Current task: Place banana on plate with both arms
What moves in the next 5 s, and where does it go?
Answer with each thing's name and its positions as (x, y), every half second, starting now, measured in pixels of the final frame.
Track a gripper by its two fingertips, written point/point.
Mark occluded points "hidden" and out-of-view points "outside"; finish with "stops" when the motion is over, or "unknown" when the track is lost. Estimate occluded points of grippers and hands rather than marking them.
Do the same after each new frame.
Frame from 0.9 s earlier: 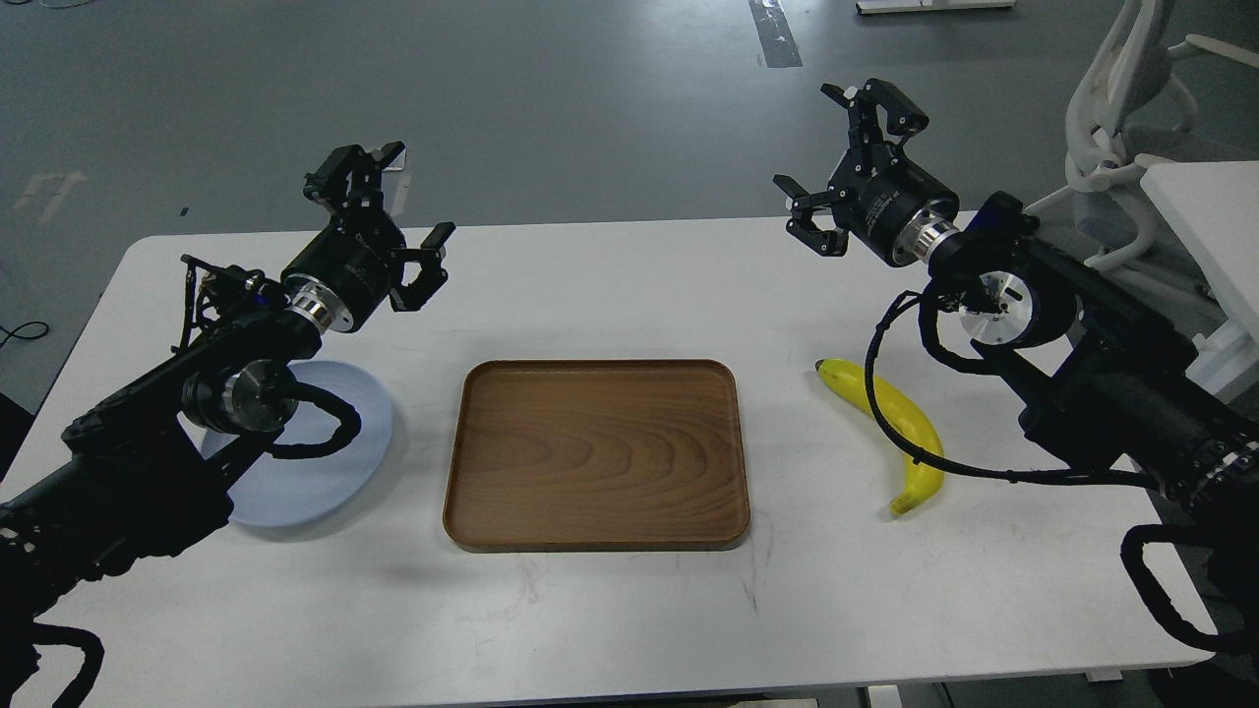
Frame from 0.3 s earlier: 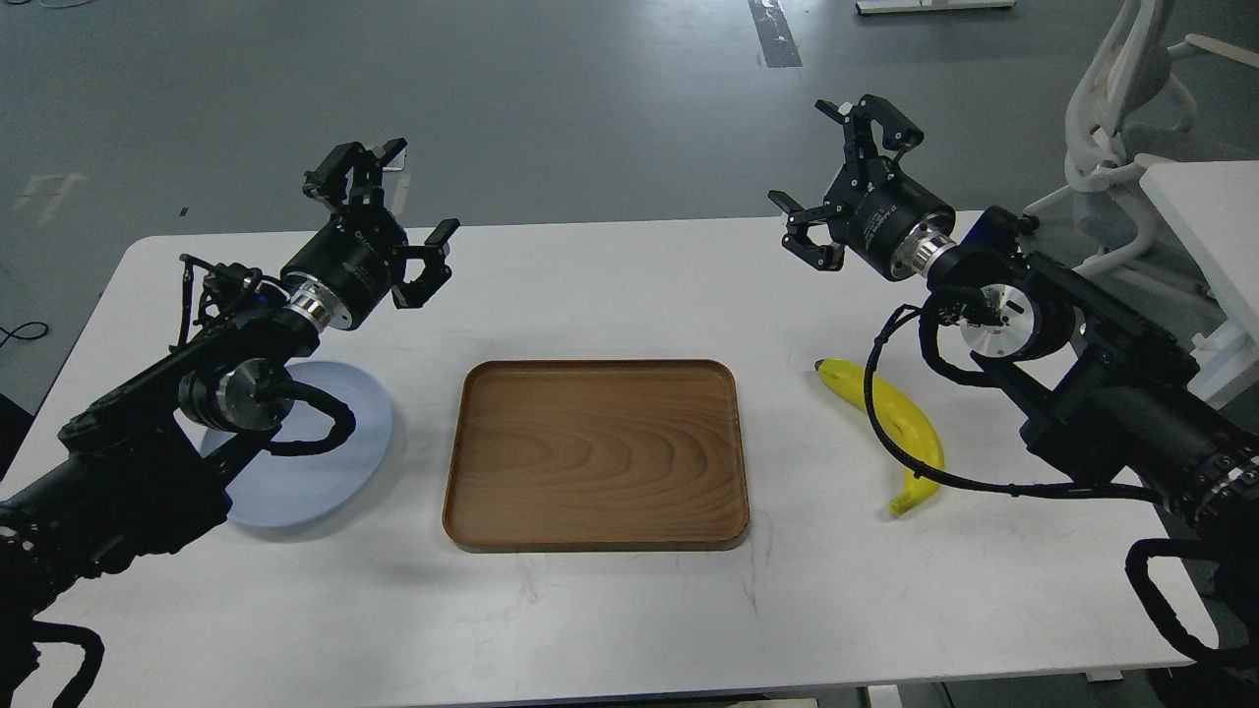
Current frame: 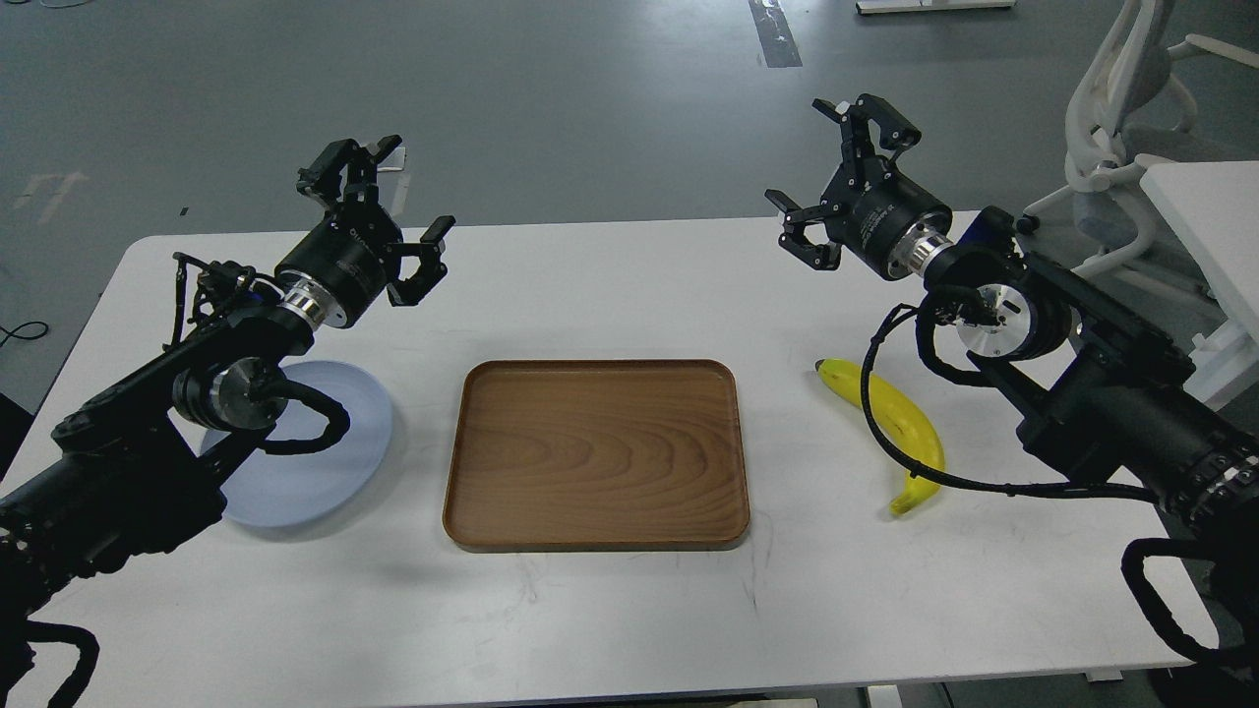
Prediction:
robot's left gripper: (388, 136)/(442, 209) (389, 136)/(442, 209) (395, 138)/(446, 211) (405, 142)/(444, 216) (451, 153)/(427, 203) (404, 282)/(349, 294) (316, 347)/(254, 351) (232, 398)/(164, 400) (248, 421)/(193, 424) (229, 425)/(196, 427) (216, 427)/(213, 427)
robot's right gripper: (823, 101)/(776, 183) (818, 98)/(772, 181) (817, 100)/(772, 183) (820, 101)/(775, 183) (823, 106)/(778, 188) (825, 115)/(780, 196) (830, 117)/(784, 198) stops

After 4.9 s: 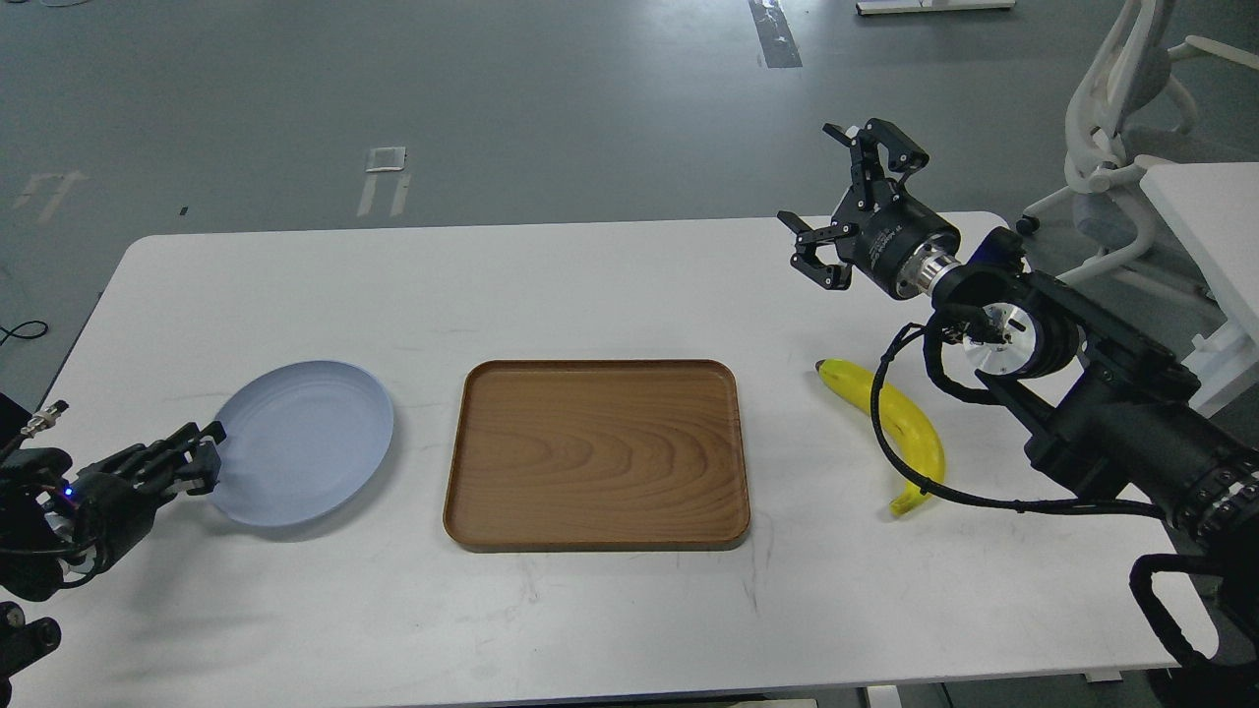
light blue plate: (297, 444) (293, 444) (431, 402) (539, 406) (587, 440) (600, 446) stops
yellow banana: (897, 423) (897, 423) (897, 423) (897, 423) (897, 423) (897, 423) (897, 423) (897, 423) (891, 428) (804, 384) (690, 380)
robot's left gripper: (218, 426)/(211, 426) (216, 424)/(216, 424) (317, 312)/(317, 312) (512, 362)/(512, 362) (536, 386)/(536, 386) (561, 396)/(511, 376) (525, 163)/(488, 197) (373, 5)/(420, 97) (339, 20)/(396, 107) (342, 25)/(397, 112) (326, 23)/(382, 110)
robot's right gripper: (834, 125)/(788, 205) (835, 124)/(789, 203) (842, 74)/(792, 158) (859, 59)/(806, 143) (882, 56)/(827, 140) (882, 55)/(827, 139) (851, 104)/(848, 183) (861, 379)/(914, 354) (854, 412)/(885, 394) (820, 367)/(824, 364) (632, 378)/(636, 373)

